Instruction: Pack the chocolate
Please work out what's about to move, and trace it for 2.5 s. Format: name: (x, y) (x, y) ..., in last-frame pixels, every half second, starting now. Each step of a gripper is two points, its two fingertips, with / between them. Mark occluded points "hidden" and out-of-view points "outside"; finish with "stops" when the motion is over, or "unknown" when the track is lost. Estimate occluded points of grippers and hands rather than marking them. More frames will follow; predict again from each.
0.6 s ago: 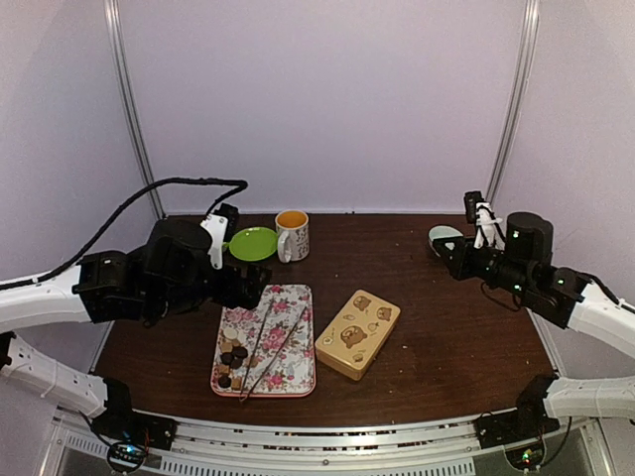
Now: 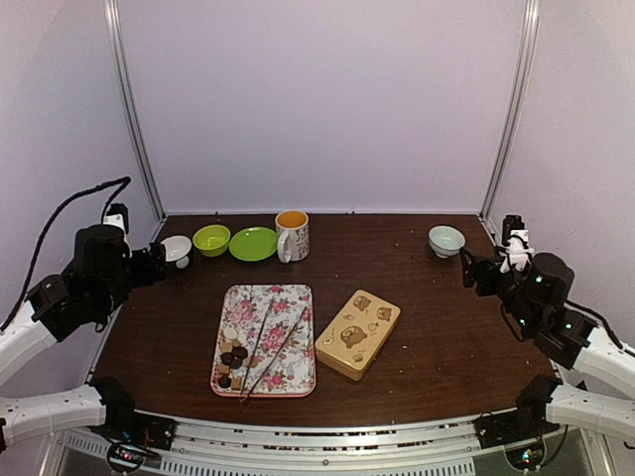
robot's left gripper: (124, 255)/(164, 248) (115, 266)/(153, 265) (118, 261)/(154, 260) (130, 256)/(163, 259) (131, 250)/(165, 253) (128, 251)/(162, 253)
robot's right gripper: (463, 249)/(496, 247) (484, 252)/(519, 255) (491, 258)/(523, 262) (485, 257)/(520, 261) (477, 247)/(512, 249) (477, 247)/(512, 249)

